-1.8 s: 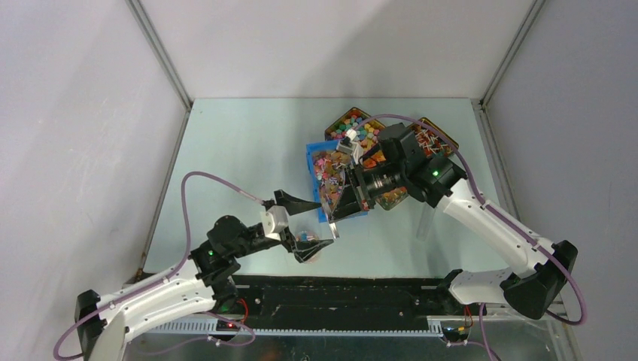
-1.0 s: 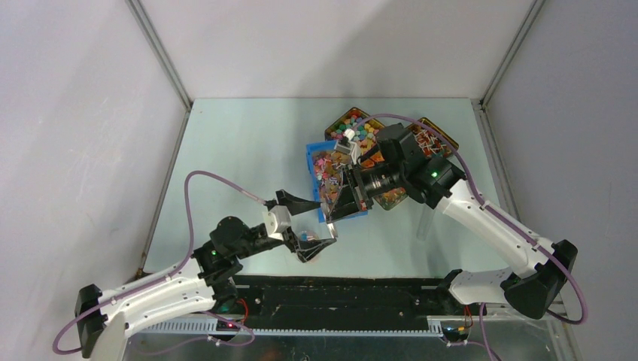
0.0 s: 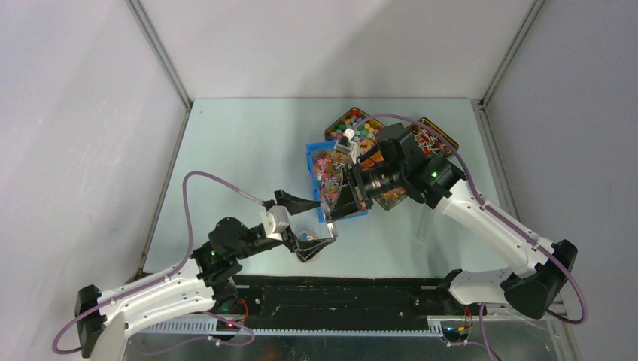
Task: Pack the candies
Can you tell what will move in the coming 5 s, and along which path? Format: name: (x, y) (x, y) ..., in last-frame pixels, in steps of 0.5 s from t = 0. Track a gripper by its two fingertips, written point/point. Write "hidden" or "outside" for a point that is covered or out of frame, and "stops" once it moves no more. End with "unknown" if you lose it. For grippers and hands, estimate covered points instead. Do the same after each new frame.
round silver jar lid: (329, 220) (329, 221) (323, 221) (316, 221) (311, 228) hidden hidden hidden hidden hidden hidden
robot's left gripper: (323, 203)/(336, 237) (325, 206)/(336, 236) (317, 209)/(328, 237) (312, 211)/(324, 237) (298, 217)/(314, 240) (299, 227)/(316, 248) (294, 228)/(311, 249) (293, 233)/(310, 254) (293, 235)/(310, 257) stops
robot's right gripper: (326, 220)/(326, 220) (326, 220)/(326, 220) (326, 222)/(328, 222) (327, 226)/(338, 223) (345, 227)/(363, 223) (352, 232)/(373, 228) (365, 230)/(389, 229) stops

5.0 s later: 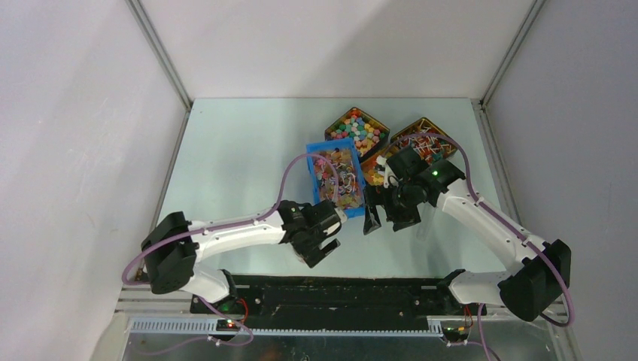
clear candy jar: (308, 247) hidden hidden (308, 247) (308, 247) (309, 248) (310, 248) (327, 246) stops
round silver jar lid: hidden hidden hidden (308, 243) (308, 243) (309, 244) (310, 244) (327, 242) stops
robot's left gripper: (295, 236)/(313, 260) (292, 239)/(310, 262) (284, 245)/(307, 264) (277, 232)/(304, 234) (286, 254)/(303, 244) (290, 254)/(304, 245) (298, 251)/(303, 247) (315, 247)/(320, 244) (307, 245)/(325, 240) (286, 221)/(307, 226) (294, 227)/(311, 243)
robot's right gripper: (366, 231)/(393, 229) (365, 232)/(393, 229) (365, 232)/(392, 229) (349, 239)/(374, 235) (323, 242)/(342, 242) (321, 246)/(332, 246) (320, 248)/(326, 248) (336, 248)/(341, 249) (338, 248)/(353, 250) (342, 243)/(366, 242) (338, 239)/(360, 239)

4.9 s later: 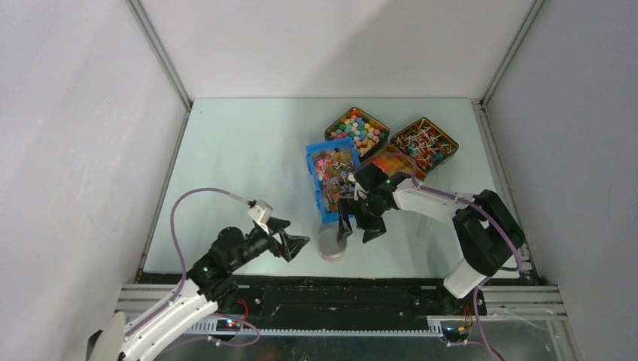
clear candy jar: (332, 245) (332, 245) (330, 246) (328, 245) (327, 245) (327, 245) (328, 244) (326, 250) (325, 256) stops
round silver jar lid: (332, 241) (332, 241) (330, 242) (328, 242) (327, 242) (327, 242) (329, 240) (327, 247) (326, 254) stops
robot's left gripper: (291, 223)/(309, 237) (311, 239)/(326, 261) (313, 239)/(329, 259) (321, 239)/(336, 259) (323, 239)/(338, 258) (321, 240)/(335, 258) (325, 233)/(337, 255) (319, 236)/(326, 264) (323, 245)/(325, 275) stops
robot's right gripper: (339, 241)/(362, 240) (335, 240)/(354, 241) (333, 242)/(344, 243) (334, 242)/(342, 242) (335, 242)/(341, 243) (332, 236)/(354, 237) (351, 218)/(374, 213) (353, 233)/(364, 207) (352, 272)/(343, 232) (340, 273)/(328, 236) (334, 272)/(323, 236)

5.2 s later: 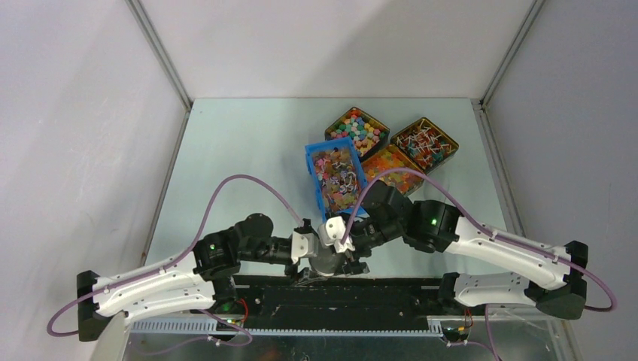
clear candy jar: (327, 257) (324, 255) (322, 249) (322, 245) (323, 246) (325, 254) (326, 264) (326, 264) (325, 259) (324, 250) (324, 244)
round silver jar lid: (327, 256) (324, 254) (323, 246) (323, 242) (324, 243) (326, 251) (328, 263) (328, 264) (326, 258) (325, 247) (325, 241)
robot's left gripper: (328, 246)/(328, 277) (326, 242)/(328, 272) (322, 233)/(328, 262) (320, 228)/(329, 255) (320, 229)/(328, 257) (322, 241)/(325, 271) (329, 252)/(325, 283) (331, 254)/(326, 285) (326, 244)/(326, 275) (323, 233)/(329, 262) (322, 226)/(331, 254)
robot's right gripper: (333, 271)/(323, 238) (331, 267)/(323, 236) (326, 258)/(325, 227) (323, 251)/(329, 222) (327, 256)/(331, 220) (351, 261)/(346, 223) (347, 277)/(331, 241) (339, 279)/(323, 245) (334, 270)/(323, 239) (330, 260)/(328, 229) (326, 252)/(330, 221)

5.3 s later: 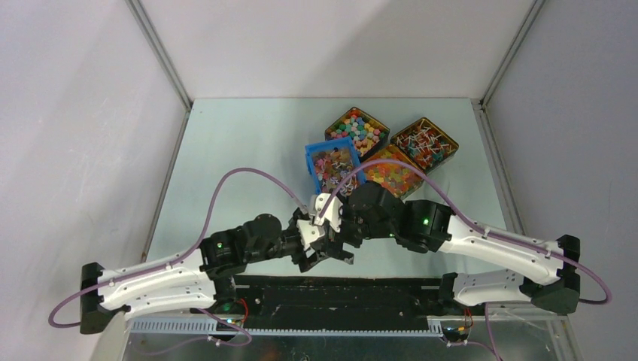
clear candy jar: (324, 242) (325, 244) (326, 257) (329, 264) (328, 262) (327, 259) (327, 255) (327, 250) (327, 243) (327, 240) (328, 237)
round silver jar lid: (325, 239) (326, 241) (327, 256) (331, 263) (329, 261) (328, 258) (328, 253) (328, 247) (328, 240) (328, 236) (330, 233)
robot's left gripper: (321, 225)/(331, 253) (319, 230)/(327, 258) (325, 245)/(325, 275) (333, 253)/(328, 283) (331, 251)/(327, 282) (327, 244)/(328, 274) (326, 241)/(330, 270) (324, 237)/(330, 265) (323, 232)/(332, 258) stops
robot's right gripper: (324, 252)/(329, 216) (335, 255)/(335, 218) (354, 272)/(340, 235) (343, 277)/(326, 243) (339, 274)/(325, 244) (337, 268)/(328, 238) (336, 265)/(330, 235) (331, 261)/(331, 232) (327, 254)/(331, 226) (326, 253)/(332, 222) (327, 252)/(336, 219)

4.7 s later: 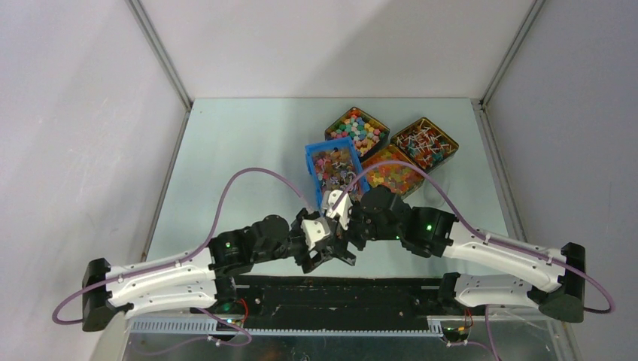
clear candy jar: (327, 239) (329, 235) (329, 234) (320, 235) (306, 230) (295, 212) (298, 198) stops
round silver jar lid: (328, 235) (331, 231) (330, 230) (321, 231) (306, 226) (294, 209) (297, 195) stops
robot's left gripper: (323, 229)/(333, 255) (327, 225)/(337, 251) (326, 224)/(338, 250) (319, 227)/(333, 249) (296, 228)/(315, 242) (280, 214)/(302, 222) (288, 201)/(309, 208) (288, 200)/(309, 207) (280, 198)/(305, 205) (275, 206)/(300, 210) (261, 207)/(287, 206)
robot's right gripper: (326, 253)/(333, 221) (334, 250)/(343, 218) (350, 243)/(362, 214) (352, 239)/(365, 212) (352, 239)/(365, 213) (353, 237)/(367, 211) (357, 237)/(371, 212) (359, 235)/(374, 211) (360, 234)/(375, 210) (359, 234)/(373, 210) (357, 227)/(373, 207)

